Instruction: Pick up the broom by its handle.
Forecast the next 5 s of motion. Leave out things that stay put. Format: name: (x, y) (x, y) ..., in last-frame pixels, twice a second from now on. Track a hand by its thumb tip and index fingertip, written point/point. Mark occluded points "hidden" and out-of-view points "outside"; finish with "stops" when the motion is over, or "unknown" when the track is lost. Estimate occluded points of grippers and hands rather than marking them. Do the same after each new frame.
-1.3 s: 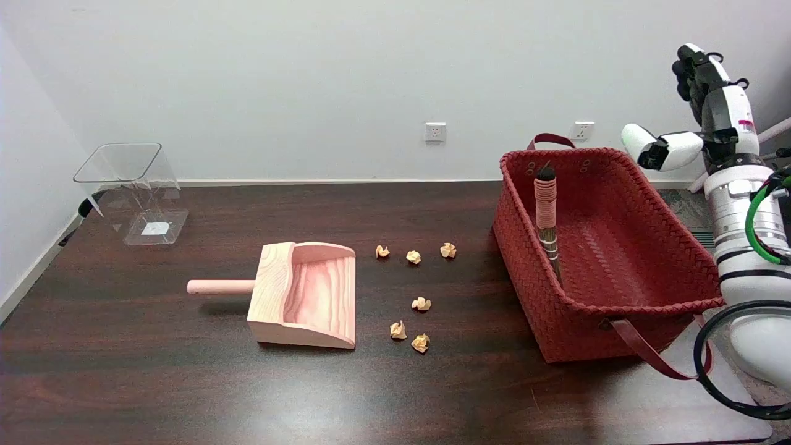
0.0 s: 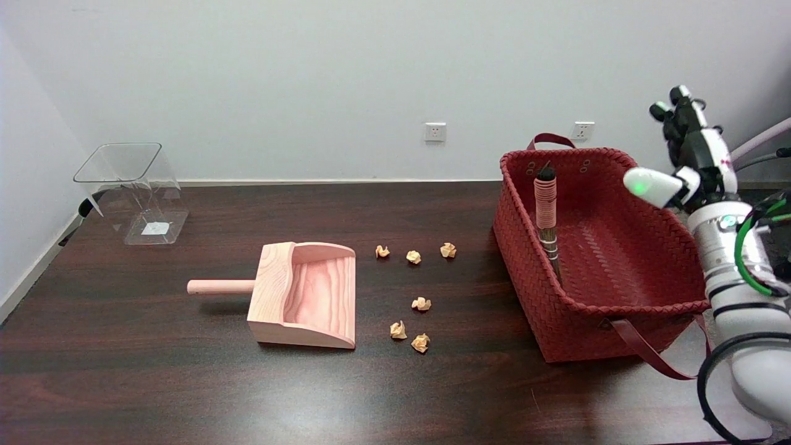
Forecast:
small straw broom with pink-wrapped handle: (550, 245) (550, 245) (550, 245) (550, 245) (550, 245) (550, 245) (550, 245) (560, 248) (558, 245) (560, 237) (569, 207)
white five-fingered robot hand: (629, 180)/(679, 91) (632, 225)/(646, 129) (619, 235)/(619, 132) (596, 239)/(590, 135) (574, 243)/(561, 137) (554, 244)/(534, 142) (539, 240)/(509, 152) (541, 227)/(533, 198) (518, 207)/(531, 195) (503, 187)/(533, 184) (507, 155)/(545, 149)

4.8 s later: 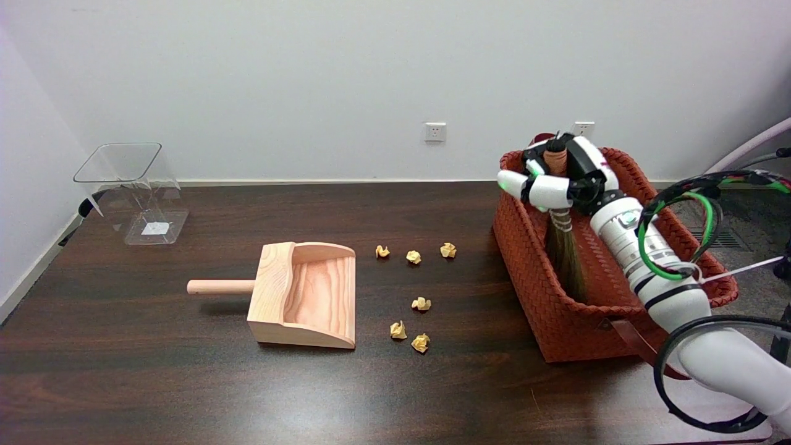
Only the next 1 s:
small straw broom with pink-wrapped handle: (564, 226) (577, 178) (582, 124)
white five-fingered robot hand: (501, 177)/(536, 171) (517, 122)/(557, 116) (527, 60)/(575, 54)

